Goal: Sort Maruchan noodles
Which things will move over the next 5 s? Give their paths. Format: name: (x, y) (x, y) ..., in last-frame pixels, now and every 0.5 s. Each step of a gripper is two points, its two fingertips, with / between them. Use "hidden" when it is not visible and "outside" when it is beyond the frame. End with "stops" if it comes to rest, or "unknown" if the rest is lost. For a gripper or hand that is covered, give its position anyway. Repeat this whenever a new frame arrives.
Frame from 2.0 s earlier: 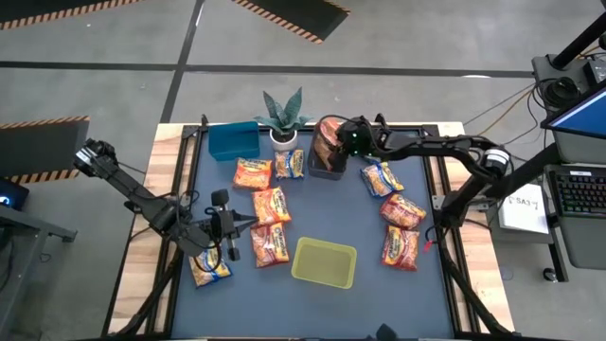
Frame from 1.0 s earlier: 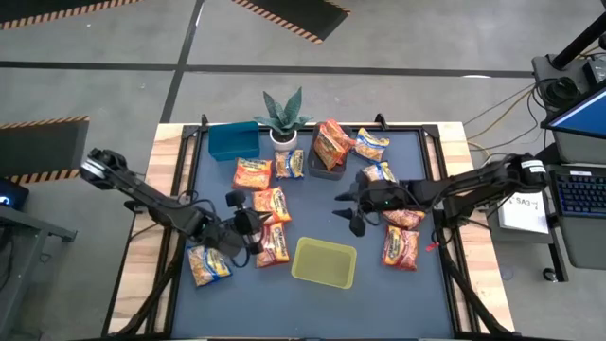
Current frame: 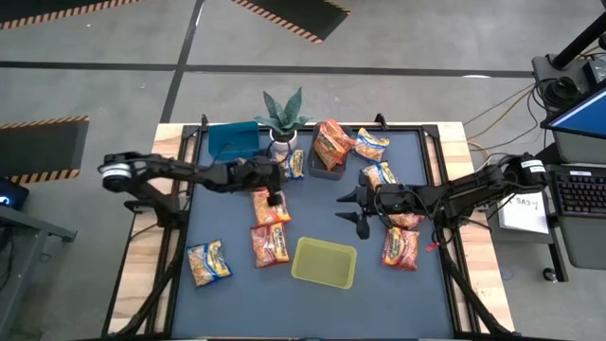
blue noodle packet: (289, 164) (289, 164) (289, 164) (294, 175) (297, 178) (297, 176) (297, 176) (295, 176) (272, 158) (233, 124) (229, 115)
robot's left gripper: (287, 173)/(288, 180) (284, 169)/(287, 179) (286, 175)/(287, 176) (295, 194)/(295, 194) (293, 182)/(294, 189) (294, 180)/(296, 194) (295, 183)/(296, 190) (294, 185)/(294, 185) (273, 157)/(273, 157) (219, 119)/(219, 119) (224, 112)/(224, 112)

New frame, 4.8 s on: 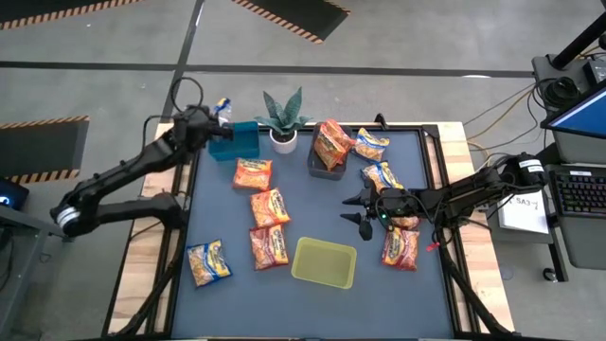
blue noodle packet: (223, 114) (239, 117) (242, 124) (244, 127) (245, 130) (243, 134) stops
robot's left gripper: (217, 115)/(217, 115) (234, 115)/(234, 115) (241, 121)/(241, 121) (246, 124)/(246, 124) (249, 126)/(249, 126) (245, 130)/(245, 130) (244, 133)/(244, 133) (242, 132)/(248, 133) (246, 129)/(253, 134) (259, 132)/(259, 132) (252, 132)/(252, 132)

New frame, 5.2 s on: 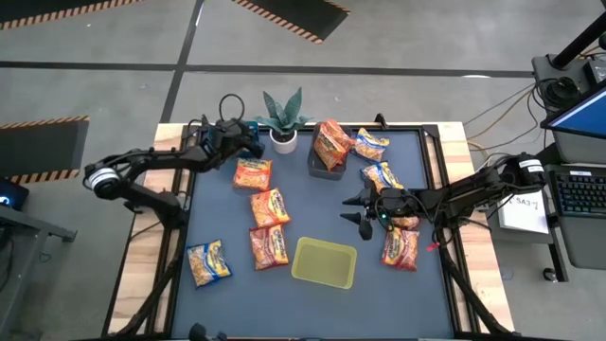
red noodle packet: (401, 212) (401, 212) (401, 212) (402, 212) (403, 212) (403, 212) (399, 213) (348, 206) (341, 207) stops
robot's left gripper: (253, 130)/(253, 130) (258, 142)/(258, 142) (271, 185)/(271, 185) (275, 200)/(275, 200) (278, 200)/(278, 200) (280, 200)/(280, 200) (282, 197)/(282, 197) (283, 196)/(283, 196) (283, 195)/(283, 195) (289, 196)/(289, 196) (313, 209)/(313, 209)
robot's right gripper: (340, 214)/(342, 204) (340, 214)/(342, 203) (339, 208)/(344, 202) (373, 220)/(381, 213) (382, 216)/(390, 208) (386, 214)/(390, 209) (383, 209)/(384, 209) (333, 207)/(333, 207) (323, 212)/(325, 210) (335, 212)/(341, 203) (354, 214)/(360, 209)

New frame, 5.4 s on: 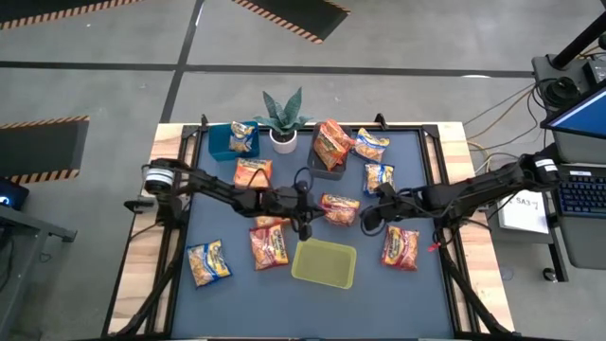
red noodle packet: (339, 209) (338, 209) (338, 209) (338, 209) (336, 210) (333, 209) (330, 208) (329, 207) (326, 205) (323, 202) (327, 228)
robot's left gripper: (326, 212)/(326, 212) (325, 211)/(325, 211) (323, 211)/(323, 211) (325, 206)/(325, 206) (324, 208)/(324, 208) (322, 209)/(322, 209) (323, 208)/(323, 208) (317, 205)/(317, 205) (299, 192)/(299, 192) (291, 184)/(291, 184) (291, 184)/(291, 184)
robot's right gripper: (360, 216)/(367, 212) (355, 216)/(363, 212) (349, 216)/(361, 212) (351, 212)/(364, 209) (344, 212)/(355, 209) (333, 209)/(343, 205) (334, 207)/(339, 205) (333, 206)/(337, 204) (335, 201)/(337, 200) (330, 196)/(330, 196) (331, 226)/(331, 225)

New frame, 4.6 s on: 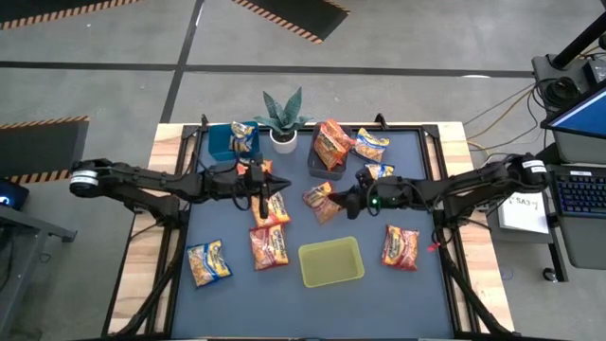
red noodle packet: (323, 202) (329, 234) (349, 244) (349, 247) (348, 250) (349, 253) stops
robot's right gripper: (329, 198)/(329, 197) (333, 231)/(333, 231) (355, 238)/(355, 238) (352, 243)/(353, 243) (351, 250)/(352, 250) (352, 250)/(353, 250) (352, 251)/(353, 251) (359, 253)/(363, 252) (362, 254)/(366, 252) (364, 253)/(368, 251) (367, 241)/(371, 239)

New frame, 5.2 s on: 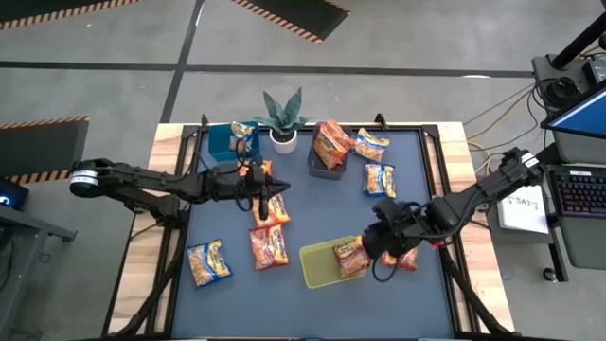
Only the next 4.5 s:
robot's left gripper: (290, 186)/(290, 186) (281, 209)/(281, 209) (256, 213)/(256, 213) (255, 206)/(255, 206) (259, 208)/(259, 208) (258, 208)/(258, 208) (265, 210)/(265, 210) stops
robot's right gripper: (365, 232)/(368, 229) (352, 222)/(354, 219) (329, 206)/(331, 203) (319, 199)/(321, 196) (311, 199)/(317, 193) (292, 198)/(298, 192) (289, 202)/(295, 197) (289, 209)/(299, 201) (284, 214)/(295, 207) (280, 212)/(286, 207)

